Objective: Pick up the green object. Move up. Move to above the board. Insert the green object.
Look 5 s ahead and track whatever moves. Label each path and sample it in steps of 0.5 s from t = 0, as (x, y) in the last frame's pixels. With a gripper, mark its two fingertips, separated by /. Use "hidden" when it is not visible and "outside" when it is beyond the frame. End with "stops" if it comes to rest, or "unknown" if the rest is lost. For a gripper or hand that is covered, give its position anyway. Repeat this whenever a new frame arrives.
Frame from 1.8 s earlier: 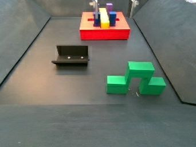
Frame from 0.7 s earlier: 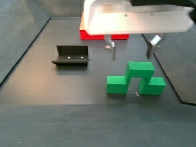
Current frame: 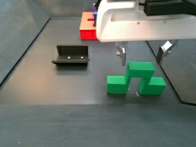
green arch-shaped block: (136, 79) (137, 79) (137, 79) (138, 79) (138, 79) (139, 78) (141, 77) (143, 76) (144, 75) (148, 65) (158, 38)
gripper: (123, 63)/(156, 62) (127, 69)/(160, 69) (127, 72)/(159, 71) (127, 73)/(159, 73) (127, 73)/(159, 73) (127, 73)/(159, 73) (135, 71)/(149, 71) (137, 70)/(151, 70) (138, 69)/(152, 68) (139, 62)/(154, 61) (156, 17)/(176, 17)

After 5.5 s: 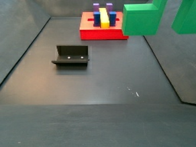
green arch-shaped block: (168, 11) hidden hidden hidden hidden (104, 0) (103, 2) (102, 4) (103, 6) (104, 6) (104, 8)

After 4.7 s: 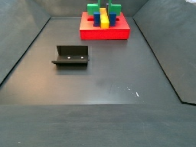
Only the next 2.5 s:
green arch-shaped block: (104, 6) (104, 10) (104, 10) (104, 11) (104, 12) (104, 14)
gripper: outside (100, 0)/(107, 0) (100, 0)/(108, 0) (99, 2)/(107, 3) (99, 3)/(107, 3) (100, 4)/(108, 4)

